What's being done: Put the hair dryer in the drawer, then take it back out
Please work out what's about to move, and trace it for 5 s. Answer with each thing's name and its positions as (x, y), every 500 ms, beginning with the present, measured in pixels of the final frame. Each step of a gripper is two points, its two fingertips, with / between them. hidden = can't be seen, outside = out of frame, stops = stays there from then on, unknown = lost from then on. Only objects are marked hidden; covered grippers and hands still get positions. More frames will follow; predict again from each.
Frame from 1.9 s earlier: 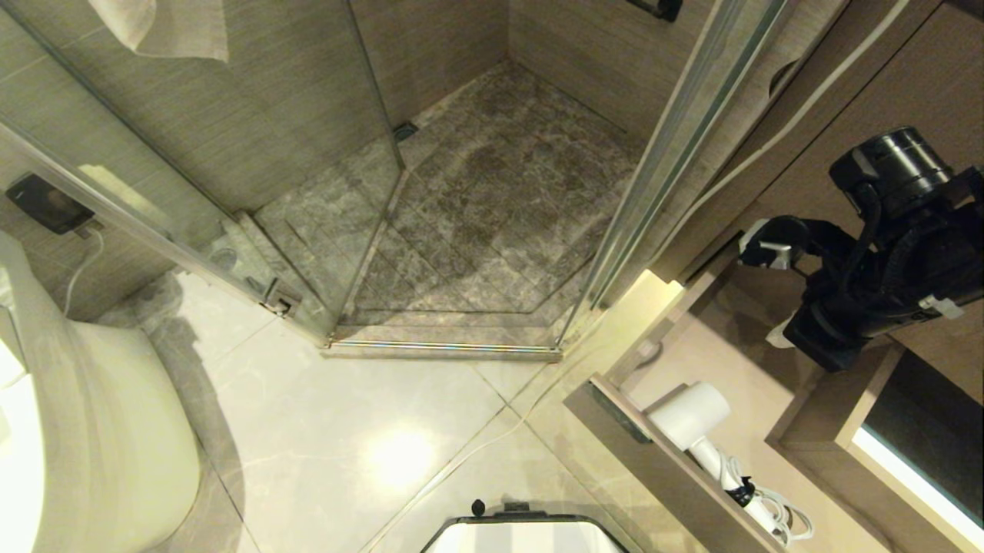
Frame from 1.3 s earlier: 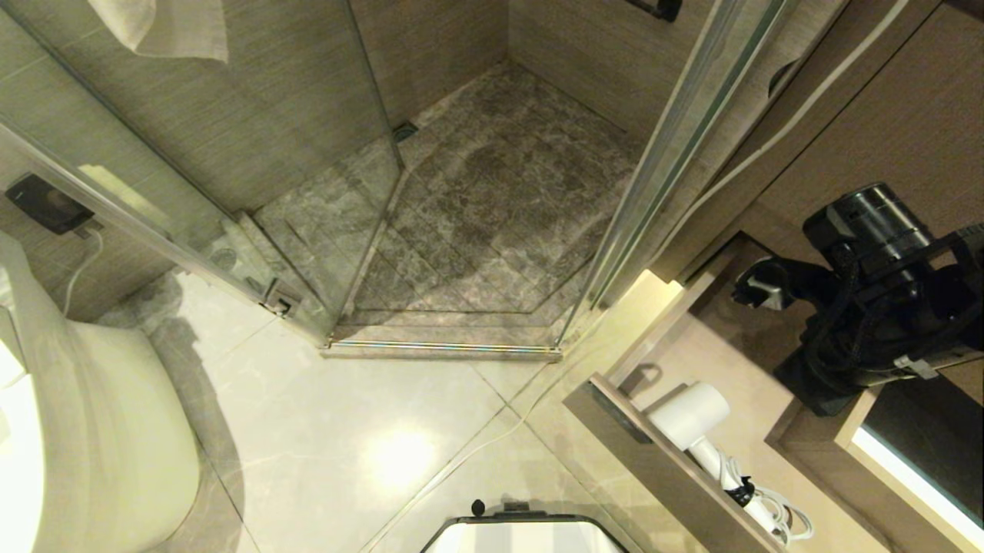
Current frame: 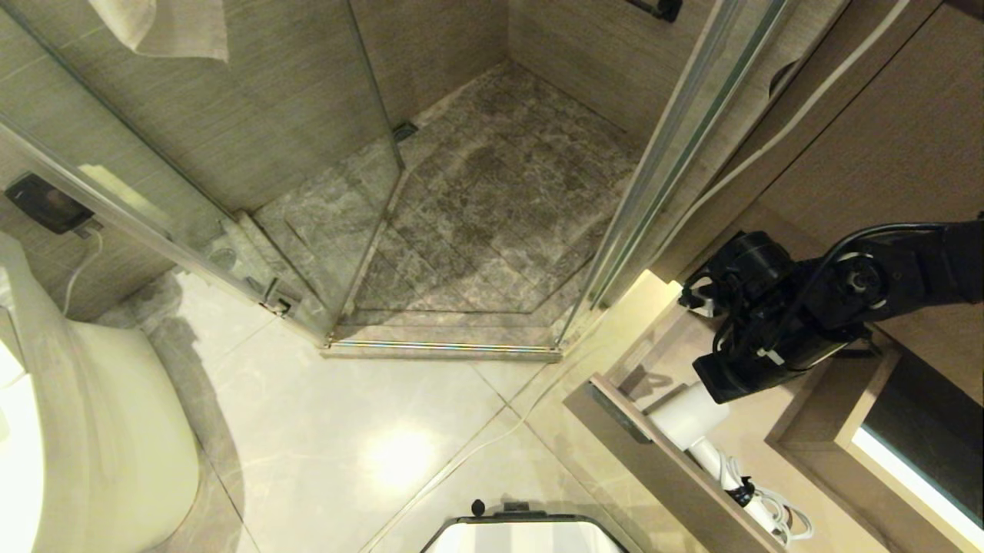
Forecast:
robot's right gripper: (712, 396)/(714, 396) (706, 395)/(715, 393) (696, 395)/(736, 383) (717, 402)/(763, 383) (728, 427)/(770, 398) (739, 448)/(777, 413) (750, 477)/(787, 438) (740, 486)/(777, 444) (722, 483)/(759, 441) (703, 479)/(739, 438) (692, 470)/(728, 431)

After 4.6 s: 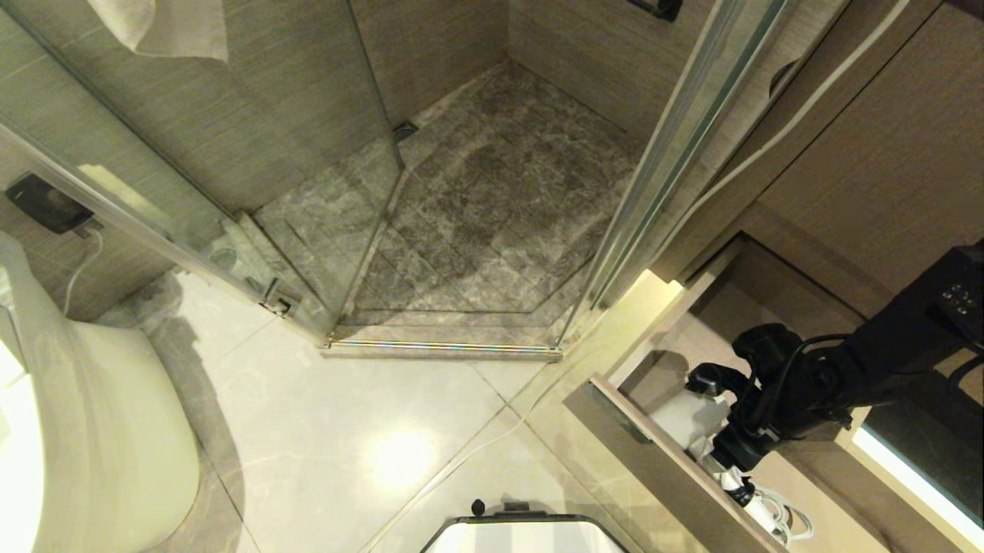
white hair dryer: (716, 455) (716, 455) (716, 455) (716, 450) (713, 432) (711, 410) (717, 396) (721, 396) (725, 395) (731, 393) (738, 392)
robot's right gripper: (700, 477)/(736, 437) (690, 470)/(726, 431) (691, 472)/(724, 439) (702, 457)/(714, 445) (693, 427)/(705, 416) (687, 403)/(698, 393) (696, 389)/(708, 379) (704, 393)/(715, 382) (706, 388)/(717, 377) (720, 391)/(730, 379) (731, 394)/(742, 382)

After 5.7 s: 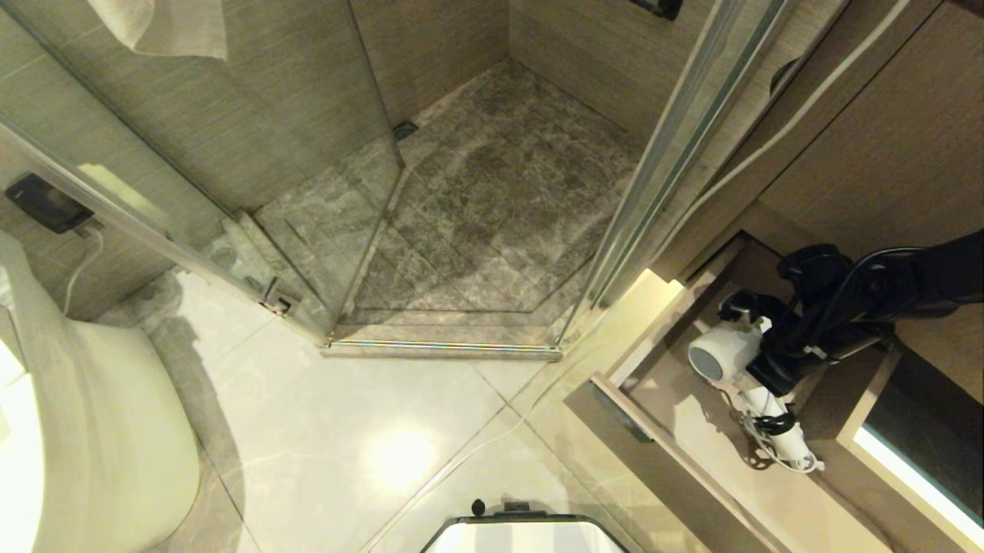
white hair dryer: (749, 390) (751, 386) (758, 375) (766, 358) (778, 344) (794, 332) (814, 326) (848, 321) (899, 323) (946, 334) (972, 346)
robot's right gripper: (739, 388)/(750, 375) (741, 387)/(752, 373) (746, 377)/(757, 363) (755, 360)/(766, 345) (764, 349)/(777, 334) (779, 341)/(793, 326) (799, 345)/(813, 328) (826, 340)/(842, 321) (874, 346)/(892, 324) (935, 364)/(957, 338) (963, 367)/outside

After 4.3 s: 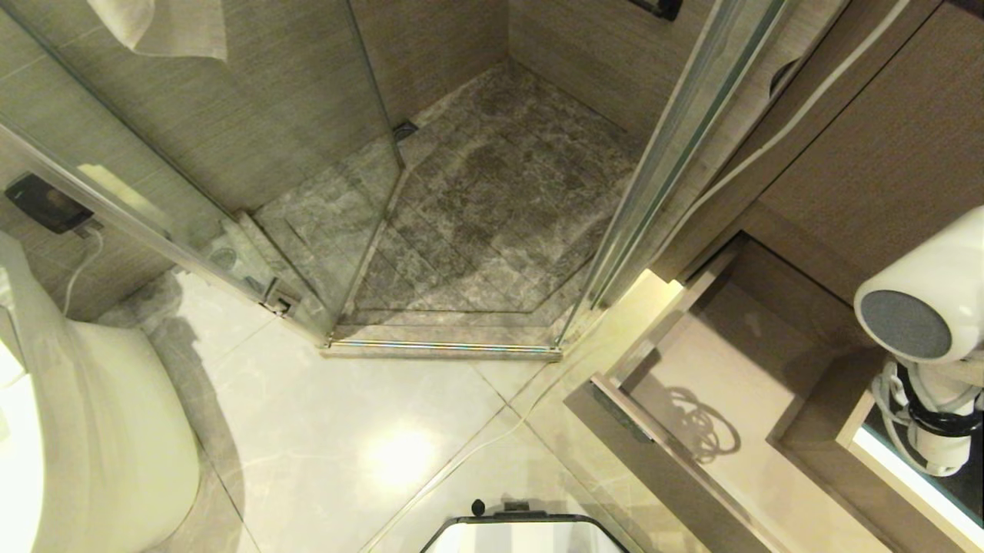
white hair dryer: (938, 330) (963, 342) (975, 346) (976, 344) (978, 340) (972, 328) (974, 315) (969, 278) (962, 238) (959, 203) (973, 189)
wooden drawer: (735, 421) (730, 424) (717, 430) (698, 439) (687, 445) (684, 447) (684, 447) (686, 454) (687, 463) stops
robot's right gripper: (917, 359)/(938, 334) (957, 366)/(981, 338) (972, 370)/outside (972, 366)/outside (973, 360)/outside (965, 347)/outside (965, 333)/outside (971, 320)/outside (967, 275)/outside (948, 207)/(976, 188) (981, 202)/outside

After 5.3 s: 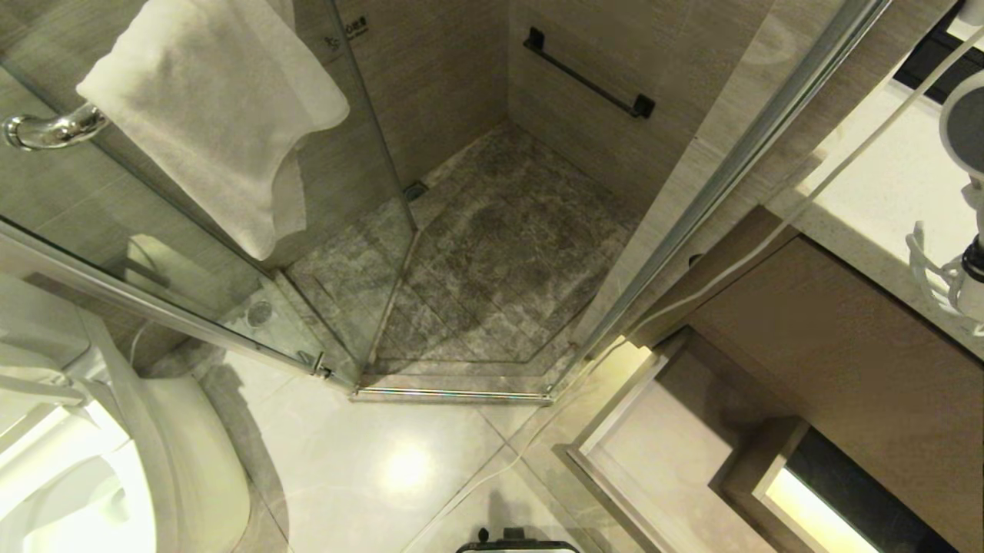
white hair dryer: (981, 181) (982, 161) (982, 150) (982, 146) (982, 157) (982, 163) (982, 164) (981, 169) (982, 164) (981, 164) (978, 178)

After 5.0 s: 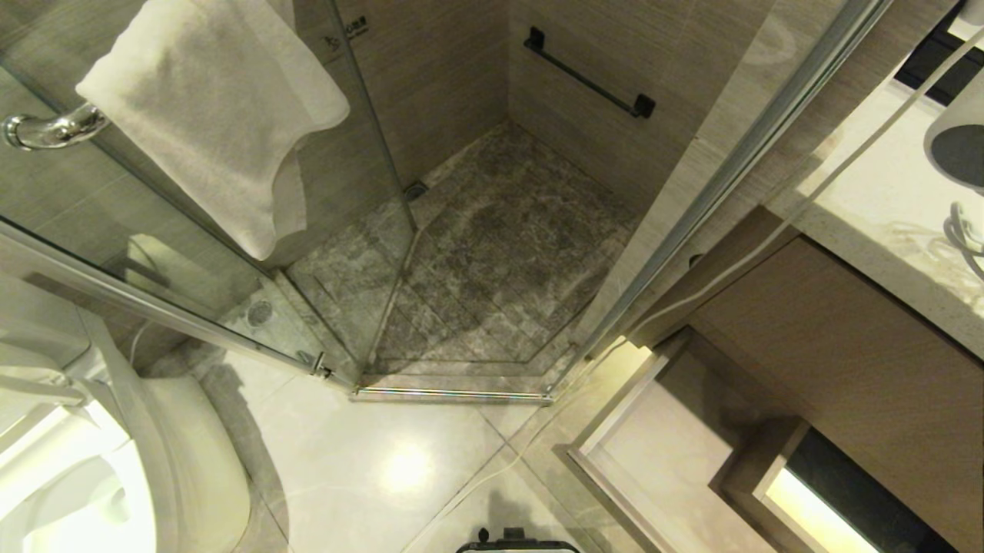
white hair dryer: (978, 178) (976, 178) (975, 176) (971, 177) (964, 180) (965, 177) (966, 174) (966, 172) (959, 175) stops
robot's right gripper: outside outside outside outside (982, 197)/outside outside outside outside (981, 200)/outside (980, 222)/outside (979, 222)/outside

